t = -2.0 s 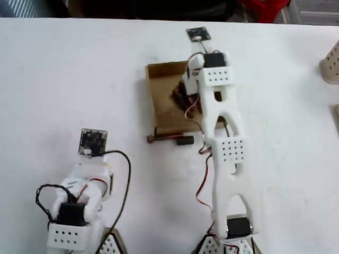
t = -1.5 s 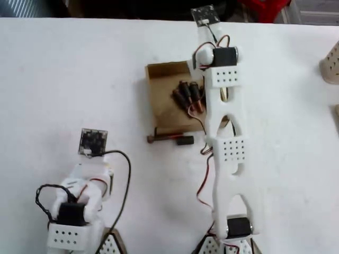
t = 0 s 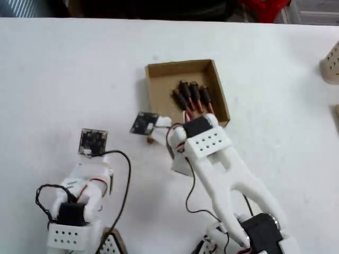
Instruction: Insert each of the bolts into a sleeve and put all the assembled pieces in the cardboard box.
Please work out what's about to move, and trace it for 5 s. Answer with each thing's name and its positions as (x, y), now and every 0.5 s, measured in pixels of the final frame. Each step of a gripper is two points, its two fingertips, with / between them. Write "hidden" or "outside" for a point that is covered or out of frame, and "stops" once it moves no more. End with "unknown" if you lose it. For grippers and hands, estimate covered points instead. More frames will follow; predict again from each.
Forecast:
left gripper: (99, 173)/(102, 173) (99, 173)/(102, 173) (99, 173)/(102, 173) (99, 173)/(102, 173) (99, 173)/(102, 173) (101, 171)/(104, 171) (106, 166)/(110, 166) (120, 151)/(123, 151) (130, 132)/(133, 133) (134, 123)/(138, 124) (143, 122)/(147, 122)
right gripper: (184, 150)/(188, 139) (184, 148)/(186, 135) (185, 146)/(186, 134) (186, 146)/(188, 135) (187, 146)/(190, 136) (192, 147)/(197, 140) (203, 150)/(211, 147) (211, 149)/(220, 147) (214, 148)/(223, 146) stops

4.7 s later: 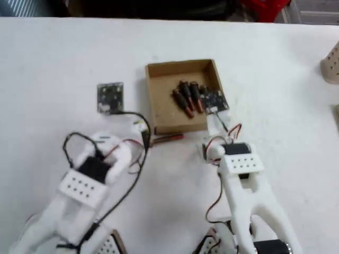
red-tipped bolt: (165, 140) (165, 140) (165, 140) (165, 140) (165, 140) (165, 140) hidden hidden hidden (167, 152) (167, 147)
left gripper: (137, 122)/(140, 122) (147, 122)/(151, 122) (155, 121)/(158, 122) (168, 125)/(172, 125) (169, 131)/(173, 132) (171, 137)/(175, 138) (171, 135)/(175, 136) (175, 137)/(179, 137) (174, 148)/(178, 150) (164, 155)/(168, 157) (155, 148)/(159, 148)

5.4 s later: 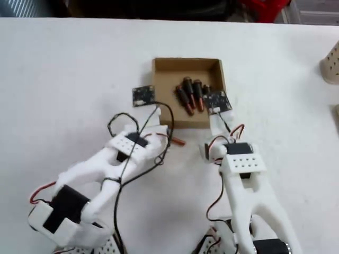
red-tipped bolt: (168, 138) hidden (167, 139) (159, 143) (146, 153) (139, 157) (133, 159) (133, 159) (134, 159) (137, 158) (133, 152)
left gripper: (154, 138)/(159, 137) (155, 141)/(181, 138) (153, 144)/(182, 138) (152, 146)/(166, 142) (143, 154)/(151, 151) (136, 154)/(149, 154) (131, 152)/(152, 154) (128, 149)/(147, 151) (129, 150)/(147, 151) (134, 149)/(142, 149) (130, 143)/(138, 143)

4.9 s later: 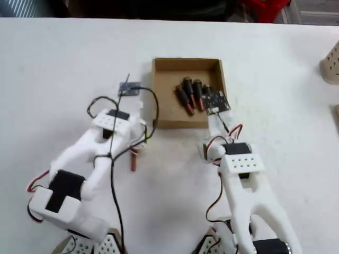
red-tipped bolt: (134, 153) (129, 148) (124, 144) (119, 139) (119, 139) (118, 138) (117, 133) (112, 124) (111, 102) (117, 102) (120, 103)
black sleeve: hidden hidden hidden (163, 129) (159, 128) (152, 131) (141, 139) stops
left gripper: (131, 144)/(138, 144) (125, 140)/(133, 139) (120, 135)/(127, 135) (114, 131)/(122, 130) (114, 131)/(122, 130) (114, 129)/(121, 129) (112, 126)/(119, 125) (108, 116)/(115, 116) (106, 93)/(114, 93) (113, 95)/(121, 96) (115, 98)/(124, 99)
right gripper: (214, 148)/(223, 146) (195, 141)/(204, 138) (176, 134)/(186, 131) (157, 128)/(167, 123) (153, 128)/(164, 123) (147, 132)/(157, 126) (136, 140)/(146, 134) stops

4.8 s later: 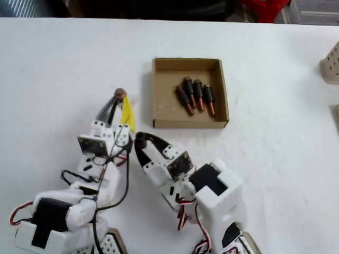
red-tipped bolt: (121, 102) (118, 104) (126, 107) (126, 105) (128, 106) (132, 110) (131, 108) (133, 104) (136, 106) (139, 109) (139, 111)
left gripper: (117, 97)/(125, 97) (113, 101)/(122, 101) (121, 104)/(130, 103) (121, 102)/(130, 102) (123, 103)/(132, 102) (127, 106)/(136, 106) (126, 104)/(135, 104) (128, 99)/(138, 99) (131, 103)/(140, 102) (134, 105)/(143, 105) (134, 106)/(144, 106)

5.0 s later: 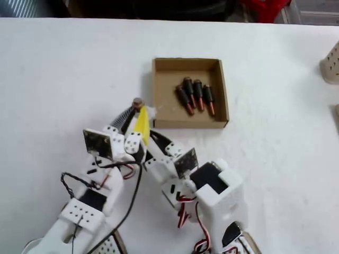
red-tipped bolt: (139, 111) (143, 116) (148, 122) (152, 130) (153, 133) (152, 133) (152, 133) (155, 133) (169, 129) (183, 133) (190, 128)
black sleeve: hidden hidden hidden (154, 135) (152, 135) (151, 134) (151, 134) (154, 134) (169, 128) (183, 131) (190, 126)
left gripper: (134, 106)/(144, 106) (139, 112)/(148, 113) (143, 117)/(152, 119) (140, 122)/(161, 129) (143, 121)/(163, 127) (138, 117)/(149, 120) (126, 114)/(129, 114) (113, 144)/(117, 145) (88, 170)/(92, 170) stops
right gripper: (138, 137)/(148, 131) (142, 136)/(153, 131) (147, 136)/(157, 131) (147, 135)/(158, 130) (146, 134)/(157, 130) (145, 134)/(157, 129) (145, 133)/(157, 129) (148, 133)/(160, 129) (162, 128)/(175, 124) (176, 130)/(189, 127) (183, 125)/(196, 123)

